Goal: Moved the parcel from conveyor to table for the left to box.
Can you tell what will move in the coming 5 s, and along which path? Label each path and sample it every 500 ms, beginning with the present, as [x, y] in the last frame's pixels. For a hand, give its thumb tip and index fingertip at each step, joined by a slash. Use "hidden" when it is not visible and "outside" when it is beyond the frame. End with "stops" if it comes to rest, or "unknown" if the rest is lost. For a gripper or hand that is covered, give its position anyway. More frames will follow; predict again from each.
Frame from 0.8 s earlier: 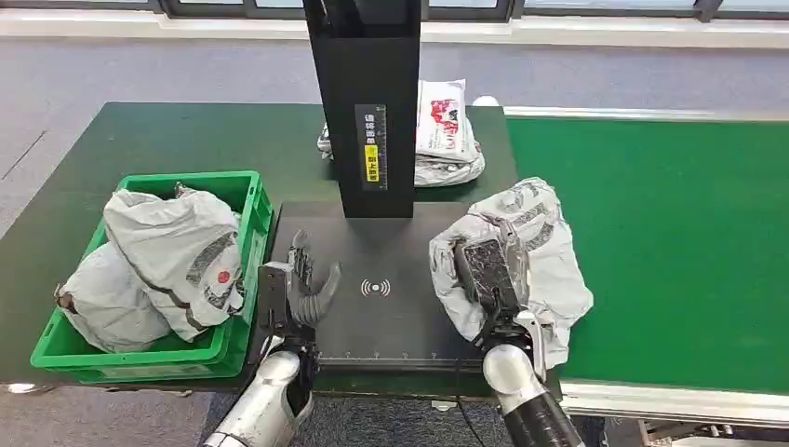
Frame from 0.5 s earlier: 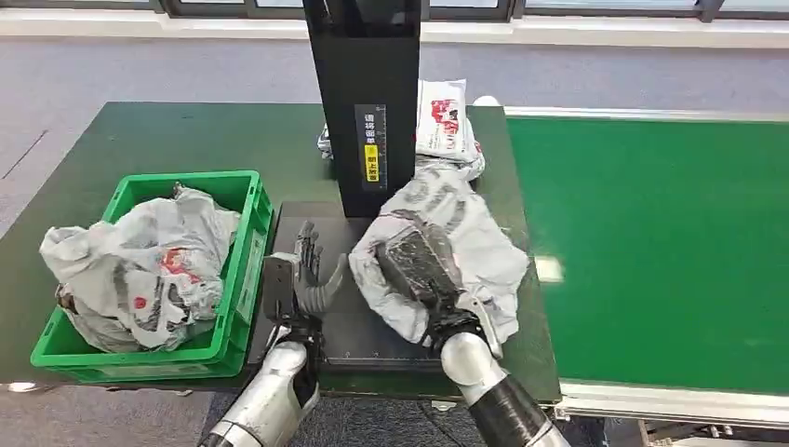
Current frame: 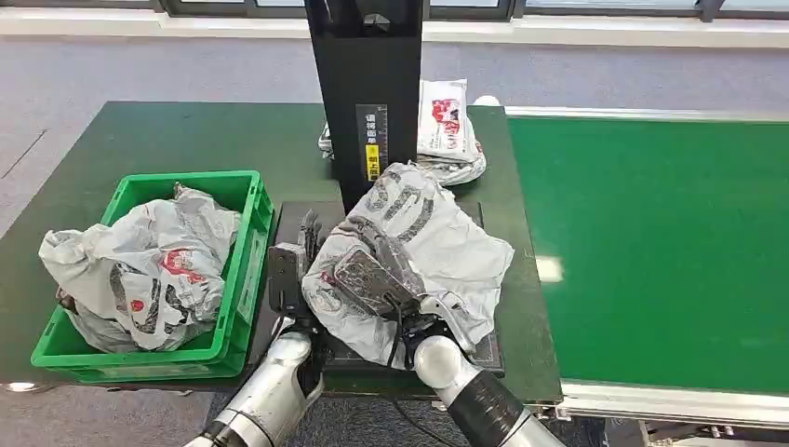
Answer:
grey plastic parcel with black and red print: [407, 265] [414, 281] [420, 295] [420, 299] [420, 303] [423, 303] [410, 278] [343, 224] [190, 176] [149, 180] [176, 197]
left robot hand: [341, 246]/[314, 211] [337, 241]/[303, 209] [346, 246]/[307, 214] [405, 291]/[373, 247] [433, 309]/[411, 284] [440, 322]/[428, 301] [410, 279]/[397, 260] [324, 218]/[306, 185] [179, 199]/[153, 164] [138, 203]/[118, 174] [211, 209]/[193, 186]
right robot hand: [329, 272]/[341, 225] [387, 246]/[407, 203] [441, 225]/[467, 188] [478, 227]/[503, 198] [488, 228]/[512, 197] [488, 228]/[511, 196] [495, 233]/[516, 200] [509, 240]/[531, 209] [523, 245]/[546, 217] [530, 249]/[553, 223] [527, 250]/[547, 225]

